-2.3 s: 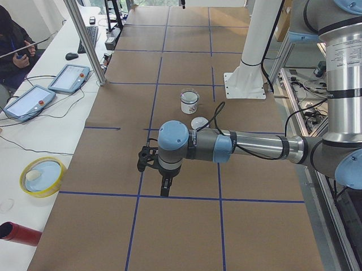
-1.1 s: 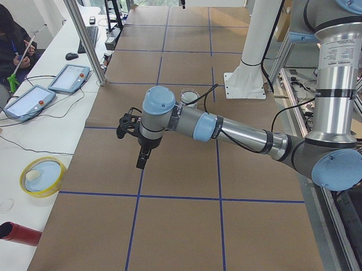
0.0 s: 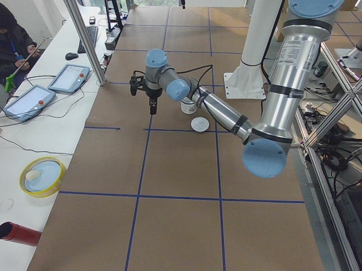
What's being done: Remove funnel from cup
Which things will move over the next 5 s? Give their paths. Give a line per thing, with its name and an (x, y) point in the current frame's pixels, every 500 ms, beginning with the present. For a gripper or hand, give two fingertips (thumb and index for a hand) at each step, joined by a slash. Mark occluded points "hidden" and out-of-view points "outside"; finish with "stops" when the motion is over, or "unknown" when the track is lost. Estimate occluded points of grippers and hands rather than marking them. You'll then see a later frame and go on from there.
clear funnel: hidden hidden (189, 95) (189, 95) (189, 94) (188, 91) (168, 90) (145, 89) (133, 96) (131, 105) (132, 105)
human hand on the left: (25, 60)/(28, 64) (24, 59)/(26, 63) (22, 58)/(24, 61) (21, 57)/(23, 61) (21, 57)/(22, 61) (21, 58)/(23, 61) (21, 58)/(23, 62) (21, 59)/(23, 62) (20, 58)/(22, 61) stops
robot's left gripper: (155, 110)/(154, 96) (174, 93)/(170, 83) (187, 94)/(183, 85) (189, 94)/(186, 89) (188, 92)/(187, 90) (186, 88)/(186, 87) (171, 75)/(171, 74) (142, 74)/(141, 74) (124, 90)/(123, 90) (128, 100)/(128, 99) (129, 97)/(125, 91)

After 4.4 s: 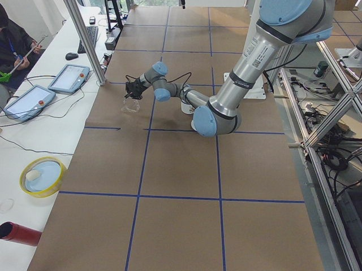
human hand on the left: (20, 58)/(22, 61) (18, 59)/(20, 63) (13, 55)/(16, 60) (5, 49)/(8, 54) (5, 39)/(10, 44) (7, 27)/(14, 33) (7, 23)/(14, 28) (4, 23)/(11, 29) (4, 25)/(9, 32) (4, 29)/(8, 35) (4, 30)/(8, 36)
human hand on the right: (33, 42)/(36, 47) (31, 41)/(33, 46) (24, 43)/(27, 47) (14, 46)/(18, 49) outside outside outside outside outside outside outside
robot's left gripper: (128, 99)/(127, 99) (129, 98)/(126, 93) (138, 97)/(132, 84) (152, 100)/(150, 87) (171, 109)/(173, 96) (189, 114)/(190, 103) (197, 124)/(197, 112) (202, 127)/(202, 116) (201, 125)/(201, 116) (201, 125)/(201, 117) (201, 123)/(201, 119)

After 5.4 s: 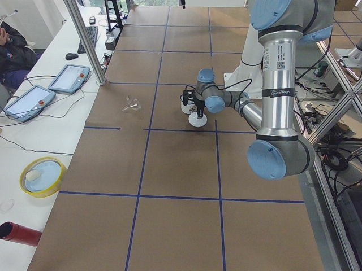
white round lid: (197, 119) (197, 102) (195, 90) (191, 91) (186, 91) (186, 94) (188, 97) stops
robot's left gripper: (199, 119)/(199, 114) (202, 103)/(202, 98) (194, 86)/(194, 81) (187, 87)/(187, 83) (186, 90)/(186, 86) (187, 92)/(187, 88) (188, 95)/(188, 91) (191, 95)/(191, 91) stops

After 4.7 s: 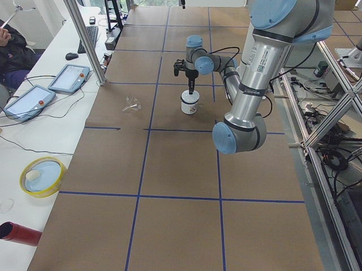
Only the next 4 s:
robot's left gripper: (191, 95)/(191, 91) (191, 95)/(191, 91) (191, 96)/(191, 92) (190, 96)/(190, 87) (173, 102)/(176, 91) (156, 137)/(162, 123) (165, 183)/(168, 164) (166, 200)/(168, 180) (162, 198)/(165, 177)

